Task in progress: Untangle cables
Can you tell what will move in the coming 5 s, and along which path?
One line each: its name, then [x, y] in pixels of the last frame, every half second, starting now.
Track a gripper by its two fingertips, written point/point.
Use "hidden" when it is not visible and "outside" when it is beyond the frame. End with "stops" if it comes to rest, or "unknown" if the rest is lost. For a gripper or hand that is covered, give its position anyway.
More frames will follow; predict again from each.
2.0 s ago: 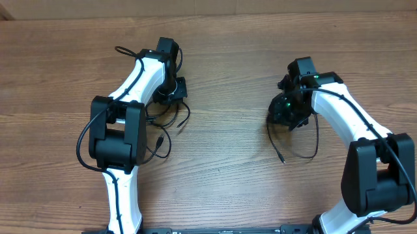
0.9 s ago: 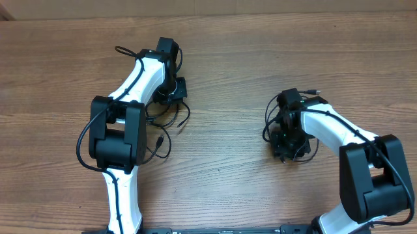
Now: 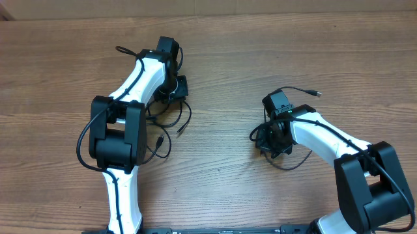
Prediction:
thin black cable: [291, 127] [290, 127] [297, 131] [330, 112] [374, 116] [371, 118] [363, 110] [365, 107] stops
black cable with silver plugs: [164, 112] [164, 112] [164, 112] [164, 112] [164, 112] [164, 112] [164, 112] [164, 112] [164, 112] [165, 112] [176, 108]
robot's left gripper: [175, 101]/[182, 100] [179, 101]/[182, 100] [179, 101]/[182, 100] [179, 101]/[182, 100] [179, 101]/[182, 100] [179, 101]/[182, 100] [178, 101]/[182, 100] [178, 101]/[182, 100] [178, 101]/[182, 100] [181, 101]/[181, 101] [205, 107]/[205, 107]
robot's right gripper: [263, 149]/[263, 149] [261, 149]/[261, 149] [266, 151]/[266, 151] [322, 110]/[322, 110] [393, 95]/[393, 95] [370, 100]/[370, 100] [351, 86]/[366, 113] [325, 95]/[341, 120] [275, 94]/[295, 113] [238, 113]/[261, 128] [219, 119]/[242, 131]

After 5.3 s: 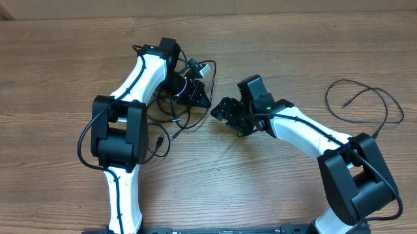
black cable with silver plugs: [186, 103] [190, 103] [191, 104] [193, 105] [195, 105] [211, 106] [220, 102] [222, 97] [230, 87] [240, 76] [249, 71]
robot's left gripper: [210, 105]/[210, 105] [216, 104]/[216, 104] [217, 103]/[217, 103] [217, 104]/[217, 104] [211, 105]/[224, 102] [199, 105]/[218, 106] [186, 104]/[208, 104] [188, 106]/[188, 106] [186, 105]/[187, 105] stops
robot's right gripper: [213, 114]/[230, 124] [204, 116]/[218, 123] [213, 116]/[215, 117] [211, 115]/[216, 117] [215, 116]/[215, 116] [234, 105]/[234, 105] [239, 93]/[239, 93] [238, 76]/[238, 76] [264, 37]/[264, 37] [267, 53]/[267, 53] [277, 52]/[277, 52]

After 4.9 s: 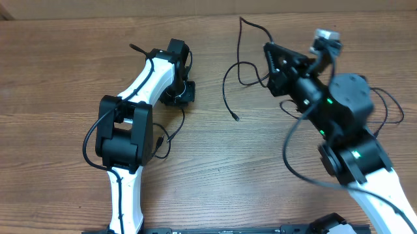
black cable with silver plugs: [248, 67] [254, 88] [258, 107] [257, 119] [255, 115] [240, 114] [242, 117] [243, 119] [243, 119] [245, 120] [249, 120]
robot's right gripper: [271, 48]/[271, 48] [285, 72]/[285, 72] [281, 79]/[281, 79] [289, 94]/[289, 94] [282, 80]/[282, 80] [251, 70]/[251, 70] [252, 91]/[256, 96] [247, 96]/[270, 112] [260, 105]/[289, 116] [238, 99]/[267, 107] [219, 126]/[243, 129]

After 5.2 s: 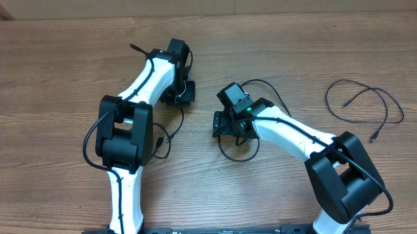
black cable with silver plugs: [251, 120] [251, 120] [251, 120] [252, 122] [254, 123] [256, 124] [253, 122] [251, 110] [279, 91] [332, 90] [343, 97]
robot's right gripper: [217, 128]/[241, 130] [209, 117]/[237, 117] [214, 136]/[239, 136] [220, 136]/[235, 136] [228, 135]/[229, 135] [228, 136]/[229, 136] [225, 137]/[225, 137] [228, 114]/[228, 114] [284, 79]/[284, 79] [354, 81]/[354, 81] [350, 74]/[350, 74]

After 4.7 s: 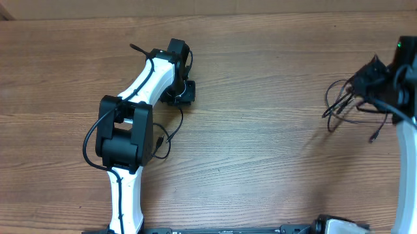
black cable with silver plugs: [349, 98] [339, 96] [332, 92] [326, 88] stops
short black USB cable: [162, 133] [162, 133] [162, 133] [162, 133] [162, 133] [162, 133] [164, 129] [166, 122] [176, 115] [186, 109] [188, 110]
robot's left gripper: [181, 105]/[188, 104] [181, 105]/[189, 104] [181, 105]/[189, 104] [181, 105]/[188, 104] [173, 96]/[188, 95] [153, 111]/[169, 108] [141, 125]/[157, 119] [154, 126]/[158, 124] [187, 111]/[188, 111] [183, 91]/[194, 87] [140, 99]/[164, 92]
robot's right gripper: [360, 81]/[360, 81] [347, 70]/[348, 72] [334, 62]/[358, 85] [299, 89]/[322, 110] [243, 110]/[266, 124] [210, 120]/[236, 126] [213, 119]/[240, 125] [212, 119]/[240, 125] [214, 117]/[242, 123] [214, 117]/[242, 123] [197, 112]/[220, 114]

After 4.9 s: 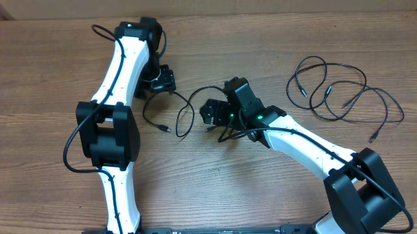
short black USB cable: [188, 110] [188, 110] [188, 110] [188, 110] [189, 110] [198, 110] [211, 119] [214, 124] stops
robot's left gripper: [146, 99]/[168, 94] [121, 102]/[147, 89] [117, 102]/[145, 89] [118, 101]/[145, 87] [119, 100]/[146, 87] [119, 100]/[147, 87] [147, 95]/[173, 84] [174, 98]/[201, 92] [192, 117]/[214, 118] [188, 107]/[192, 107] [192, 113]/[209, 114]
robot's right gripper: [201, 111]/[224, 114] [177, 111]/[199, 109] [163, 127]/[176, 123] [161, 124]/[177, 117] [153, 134]/[167, 124] [170, 130]/[172, 129] [194, 151]/[205, 145] [207, 134]/[234, 131] [218, 124]/[244, 125] [204, 126]/[228, 126] [201, 135]/[227, 134]

